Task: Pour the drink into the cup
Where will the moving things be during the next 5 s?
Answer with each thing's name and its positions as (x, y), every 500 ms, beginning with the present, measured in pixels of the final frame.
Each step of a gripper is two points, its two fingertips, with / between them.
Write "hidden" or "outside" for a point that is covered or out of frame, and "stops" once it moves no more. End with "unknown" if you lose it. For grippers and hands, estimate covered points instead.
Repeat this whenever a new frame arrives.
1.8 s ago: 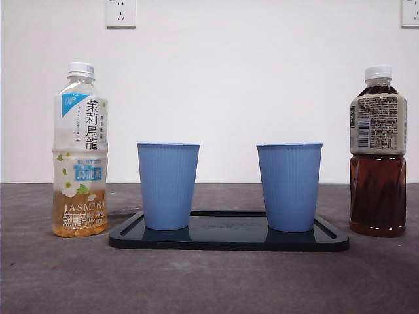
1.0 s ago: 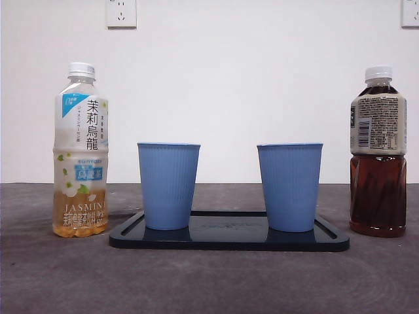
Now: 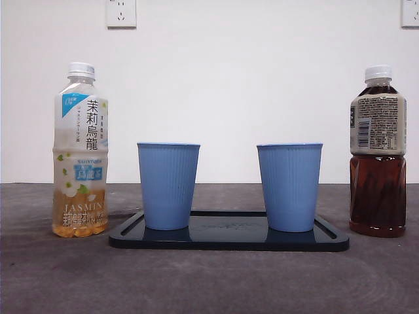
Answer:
dark tea bottle: (378, 154) (378, 154) (378, 154) (378, 154) (378, 154) (378, 154) (380, 154) (370, 130) (380, 101) (386, 105) (389, 113)
right gripper: outside outside outside (388, 48)/(418, 57) (362, 130)/(418, 138) (350, 149)/(413, 157) (355, 154)/(397, 160) (346, 136)/(385, 125) (374, 117)/(392, 100) (390, 127)/(397, 109) (399, 139)/(401, 119)

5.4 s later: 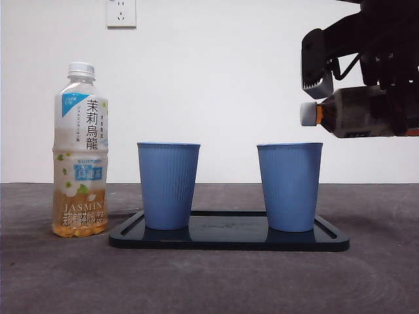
dark tea bottle: (388, 111) (392, 102) (397, 89) (380, 140) (377, 151) (379, 154) stops
left gripper: outside outside outside outside outside outside outside outside (50, 43)/(4, 62) (79, 96)/(26, 117) (104, 117)/(52, 134)
right gripper: (399, 135)/(401, 116) (394, 120)/(403, 104) (379, 95)/(414, 85) (356, 143)/(397, 143) (345, 143)/(396, 146) (341, 131)/(403, 135) (360, 87)/(413, 91) (384, 16)/(418, 22) outside outside outside

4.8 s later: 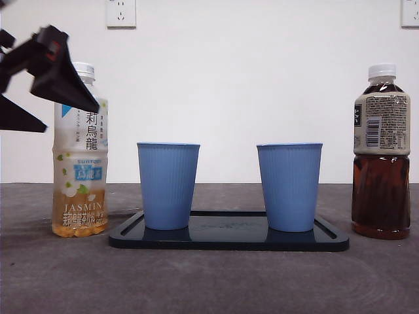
jasmine tea bottle with white label: (80, 152) (80, 152) (80, 152) (80, 152) (70, 144) (46, 102) (43, 88) (52, 99) (62, 97) (68, 97) (69, 99)
left gripper: (98, 109)/(46, 129) (110, 126)/(60, 141) (115, 132)/(67, 145) (112, 132)/(69, 142) (106, 123)/(64, 130) (88, 92)/(45, 89) (83, 95)/(57, 76) (77, 125)/(71, 109) (85, 126)/(82, 111) (89, 128)/(88, 113) (91, 129)/(90, 114)

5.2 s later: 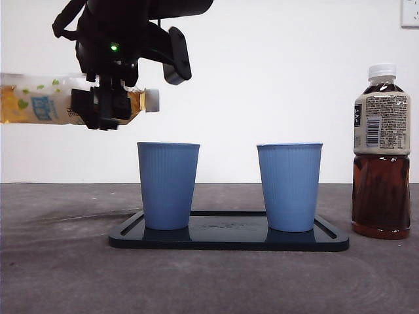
jasmine tea bottle with white label: (69, 99) (63, 95) (58, 90) (56, 139) (72, 146) (81, 152) (80, 152) (77, 152) stops
left gripper: (93, 129)/(92, 114) (101, 102)/(72, 83) (95, 83)/(53, 72) (85, 125)/(46, 121) (97, 131)/(60, 130) (105, 138)/(69, 139) (108, 137)/(67, 138) (111, 128)/(59, 131) (106, 97)/(44, 103) (81, 39)/(16, 53) outside

